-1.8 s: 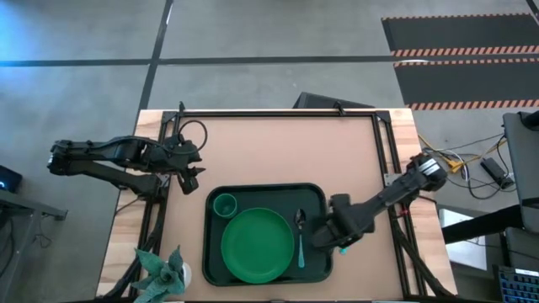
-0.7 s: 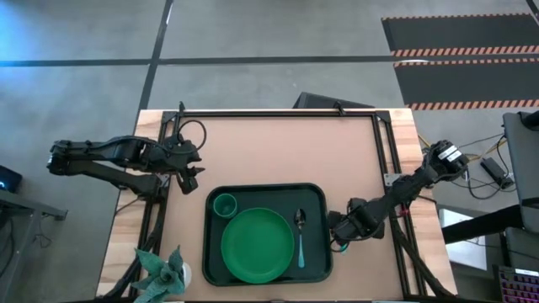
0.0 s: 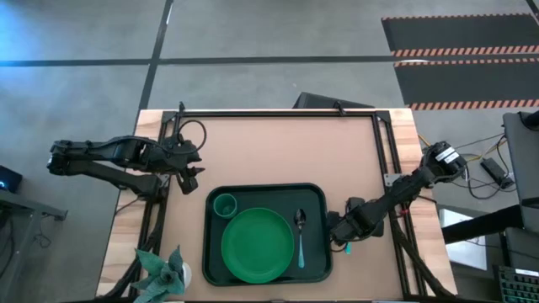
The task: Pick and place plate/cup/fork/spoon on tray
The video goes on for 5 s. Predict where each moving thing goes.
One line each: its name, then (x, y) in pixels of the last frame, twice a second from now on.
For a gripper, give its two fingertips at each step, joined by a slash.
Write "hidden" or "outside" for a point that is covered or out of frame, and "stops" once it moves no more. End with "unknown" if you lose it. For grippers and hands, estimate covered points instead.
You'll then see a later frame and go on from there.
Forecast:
fork with teal handle: (348, 226) (333, 225) (315, 235) (315, 239) (313, 237) (310, 231) (308, 226) (307, 223) (307, 225) stops
robot's right gripper: (348, 230)/(348, 230) (330, 225)/(330, 225) (315, 240)/(315, 240) (314, 243)/(314, 243) (310, 238)/(310, 238) (308, 231)/(308, 231) (307, 225)/(307, 225) (305, 226)/(305, 226) stops

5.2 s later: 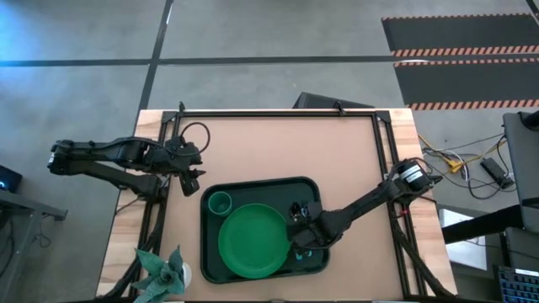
green cup: (220, 204) (220, 204) (220, 204) (220, 203) (225, 199) (235, 187) stops
robot's left gripper: (203, 164)/(205, 171) (205, 168)/(207, 174) (205, 192)/(205, 192) (210, 202)/(210, 202) (214, 203)/(214, 203) (226, 187)/(226, 187) (227, 179)/(227, 179) (213, 172)/(213, 172) (205, 173)/(205, 173) stops
robot's right gripper: (304, 230)/(307, 229) (285, 202)/(286, 201) (296, 171)/(296, 171) (303, 170)/(303, 170) (303, 170)/(303, 170) (303, 170)/(303, 170) (314, 176)/(314, 175) (314, 197)/(314, 197) (309, 185)/(310, 185) (306, 185)/(306, 185) (313, 185)/(313, 185)

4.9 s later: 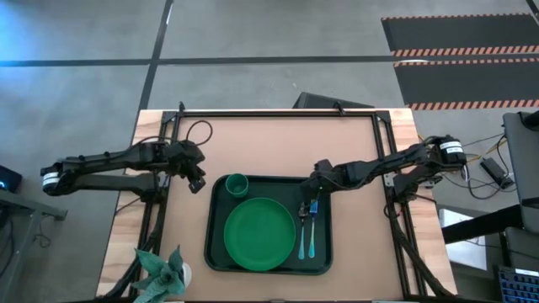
dark green tray: (269, 225) (275, 220) (286, 210) (290, 206) (291, 205) (291, 205) (288, 204) (278, 200) stops
green plate: (259, 234) (265, 230) (278, 220) (283, 215) (284, 214) (284, 214) (280, 212) (269, 209) stops
green cup: (237, 185) (240, 183) (248, 176) (251, 173) (252, 173) (252, 173) (250, 171) (244, 165) stops
spoon with teal handle: (302, 230) (307, 222) (318, 209) (321, 202) (322, 201) (322, 201) (319, 201) (310, 201) stops
fork with teal handle: (312, 228) (317, 221) (327, 206) (330, 199) (331, 198) (331, 198) (328, 198) (319, 199) stops
robot's left gripper: (205, 173)/(205, 173) (205, 173)/(205, 173) (206, 174)/(206, 174) (212, 175)/(212, 175) (225, 181)/(225, 181) (235, 182)/(235, 182) (235, 179)/(235, 179) (230, 167)/(230, 167) (231, 163)/(231, 163) (217, 157)/(217, 157) (195, 157)/(195, 157)
robot's right gripper: (311, 185)/(311, 185) (317, 179)/(317, 179) (322, 166)/(322, 166) (314, 152)/(314, 152) (296, 131)/(296, 131) (286, 134)/(286, 134) (286, 134)/(286, 133) (288, 132)/(289, 132) (288, 133)/(288, 133) (289, 130)/(290, 130) (288, 127)/(288, 127)

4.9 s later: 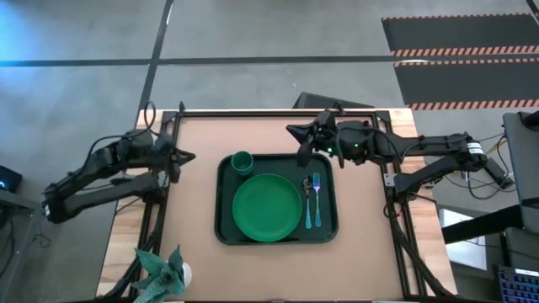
robot's left gripper: (197, 156)/(197, 156) (185, 157)/(185, 157) (185, 160)/(185, 160) (184, 161)/(184, 161) (174, 164)/(174, 164) (169, 162)/(169, 162) (186, 169)/(186, 169) (205, 176)/(205, 176) (213, 185)/(213, 185) stops
robot's right gripper: (289, 126)/(289, 125) (289, 158)/(289, 158) (270, 172)/(270, 172) (276, 167)/(276, 167) (303, 154)/(303, 153) (330, 155)/(330, 155) (349, 154)/(349, 154) (353, 155)/(353, 155) (347, 155)/(347, 155) stops

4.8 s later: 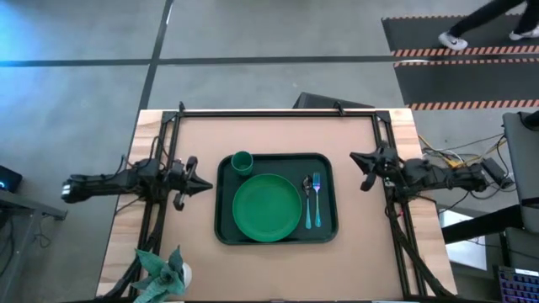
robot's right gripper: (349, 156)/(349, 156) (346, 157)/(346, 157) (343, 171)/(343, 170) (348, 174)/(348, 174) (342, 174)/(342, 173) stops

